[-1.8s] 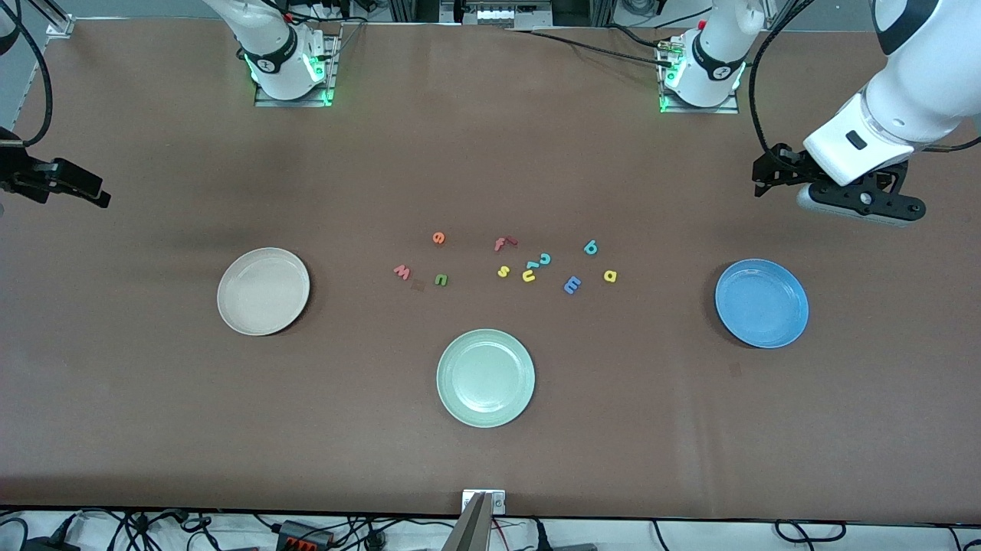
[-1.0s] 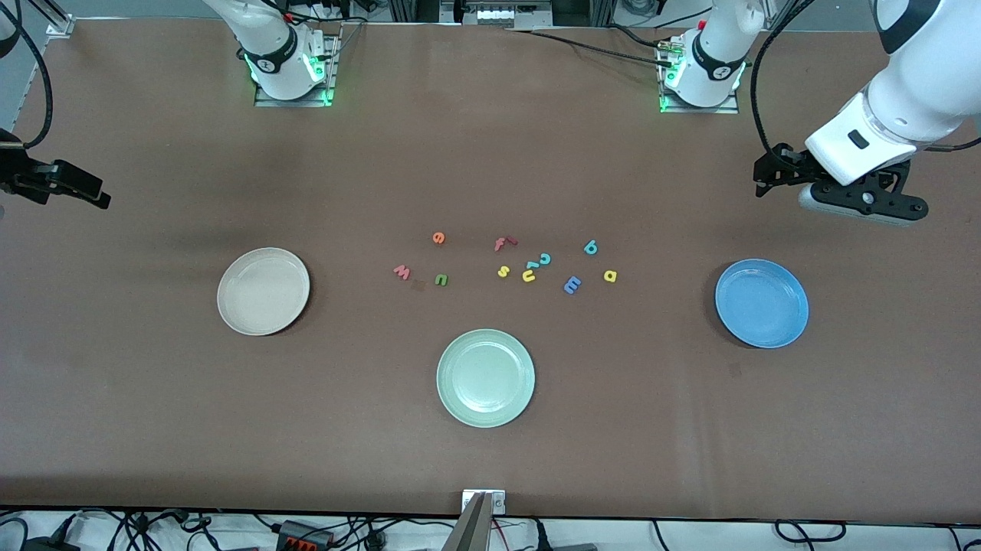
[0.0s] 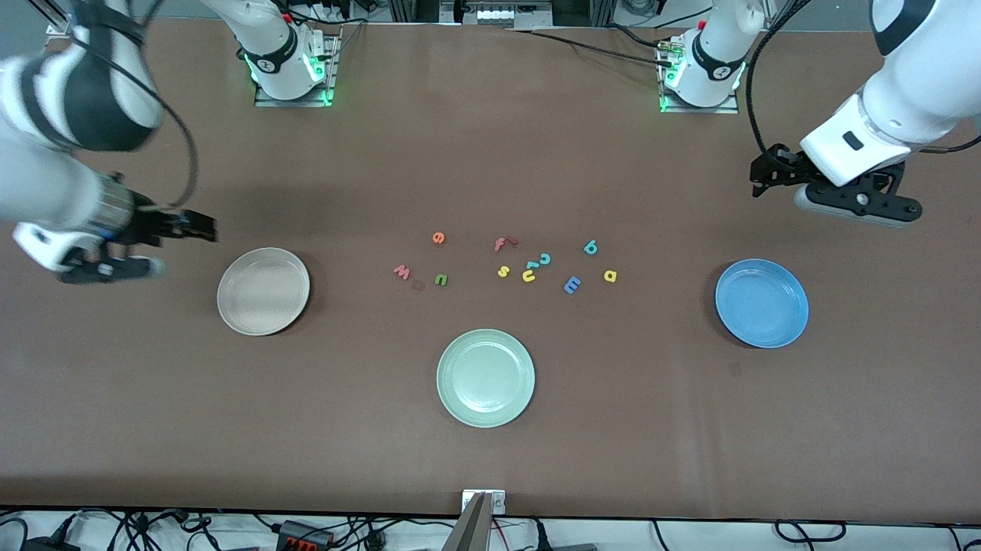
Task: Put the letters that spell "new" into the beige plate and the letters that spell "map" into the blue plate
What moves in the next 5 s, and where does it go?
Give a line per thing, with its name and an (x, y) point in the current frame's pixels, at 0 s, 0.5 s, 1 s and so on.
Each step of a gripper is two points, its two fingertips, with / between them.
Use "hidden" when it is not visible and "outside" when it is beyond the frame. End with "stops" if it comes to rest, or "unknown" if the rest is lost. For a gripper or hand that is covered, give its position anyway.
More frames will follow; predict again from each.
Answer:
robot's left gripper: (756, 192)/(816, 204) (685, 216)/(735, 234) (611, 265)/(652, 285) (561, 269)/(595, 290) (553, 263)/(586, 284) (561, 274)/(584, 290) (569, 282)/(578, 288) (641, 282)/(652, 287) (723, 280)/(734, 285) (744, 284)/(760, 294) (676, 276)/(713, 297)
robot's right gripper: (157, 238)/(208, 234) (287, 273)/(333, 267) (380, 269)/(421, 271) (417, 271)/(450, 275) (422, 276)/(447, 279) (423, 276)/(447, 279) (433, 276)/(444, 277) (426, 283)/(437, 285) (347, 302)/(358, 304) (270, 282)/(281, 283) (262, 277)/(292, 281)

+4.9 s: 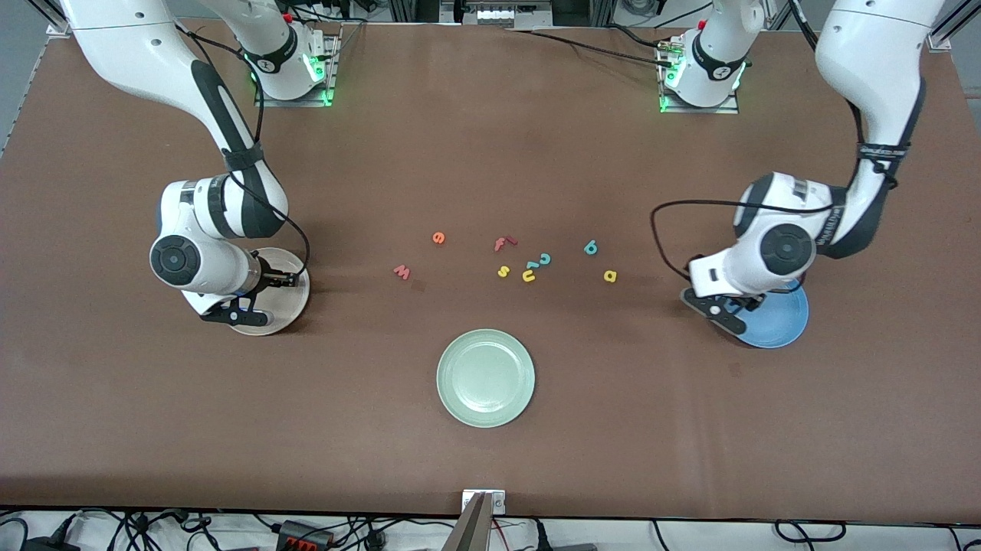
orange letter e: (438, 237) hidden hidden hidden hidden hidden hidden hidden hidden hidden (267, 286)
yellow letter a: (610, 275) hidden hidden hidden hidden hidden hidden hidden (743, 309) stops
robot's left gripper: (697, 278)/(731, 300) (611, 268)/(651, 278) (594, 267)/(627, 276) (604, 274)/(624, 281) (621, 278)/(633, 283) (713, 284)/(725, 290) (751, 294)/(764, 302) (699, 279)/(733, 304) (604, 243)/(641, 261) (574, 226)/(604, 250) (578, 237)/(604, 259)
robot's right gripper: (264, 274)/(288, 277) (316, 279)/(357, 278) (393, 249)/(432, 255) (423, 235)/(455, 248) (433, 234)/(456, 247) (439, 240)/(449, 245) (381, 273)/(392, 278) (267, 286)/(279, 288) (252, 281)/(268, 283) (244, 289)/(285, 291) (343, 273)/(382, 260)

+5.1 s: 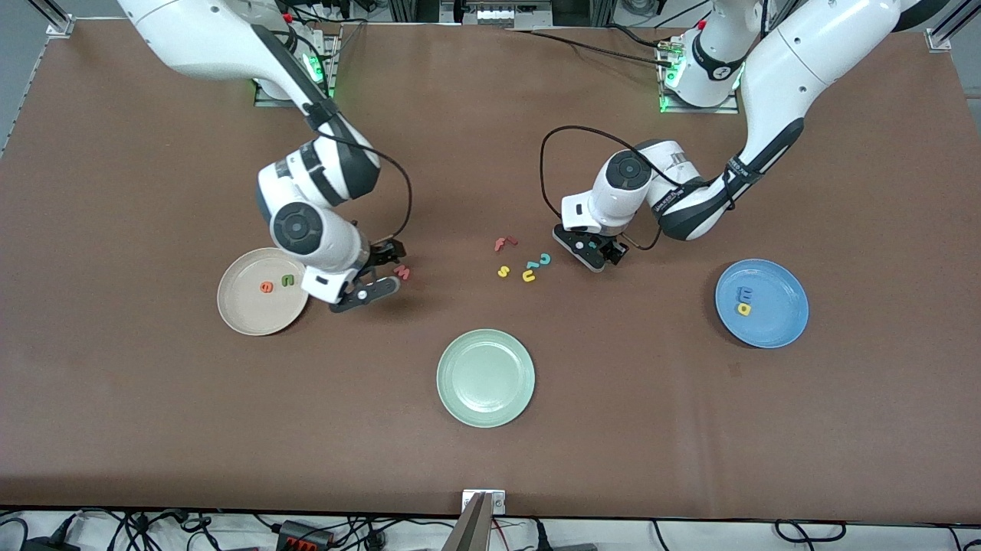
red letter w: (402, 272) (402, 272) (402, 272) hidden hidden hidden hidden (244, 289) stops
robot's left gripper: (577, 238)/(603, 259) (586, 247)/(595, 254) (647, 281)/(658, 287) (739, 296)/(750, 305) (767, 292)/(777, 301) (763, 281)/(792, 309) (767, 254)/(805, 285) (761, 231)/(805, 258) (763, 222)/(811, 240) (791, 230)/(848, 235) (796, 216)/(854, 220)
robot's right gripper: (355, 272)/(394, 257) (382, 275)/(412, 260) (384, 276)/(411, 263) (390, 277)/(406, 267) (386, 280)/(396, 275) (290, 302)/(303, 299) (242, 292)/(254, 290) (224, 292)/(251, 289) (146, 291)/(197, 291) (67, 272)/(119, 283) (19, 249)/(77, 259)

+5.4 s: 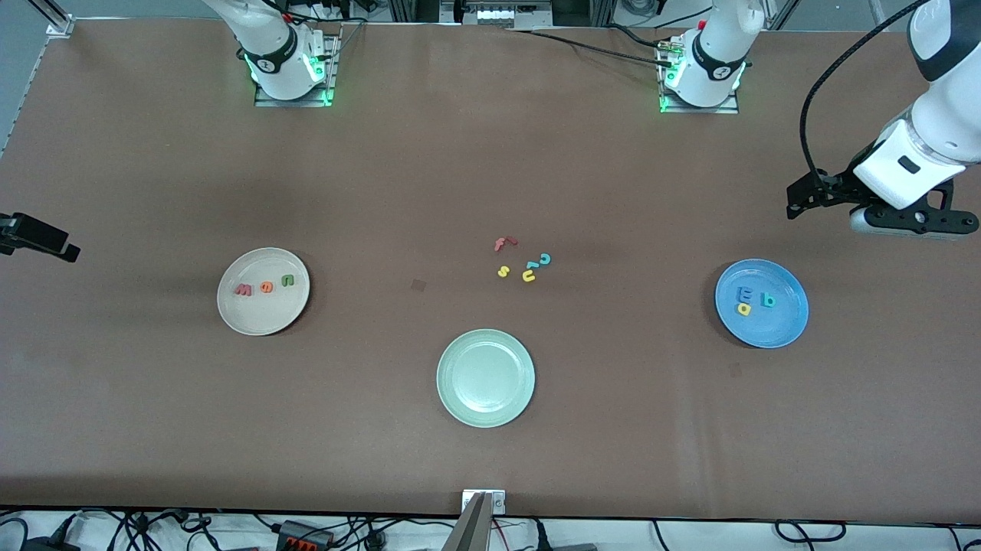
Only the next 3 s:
robot's right gripper: (17, 248)/(76, 256) (23, 229)/(84, 236) (33, 205)/(93, 211) (39, 201)/(98, 207) (43, 195)/(101, 200) stops

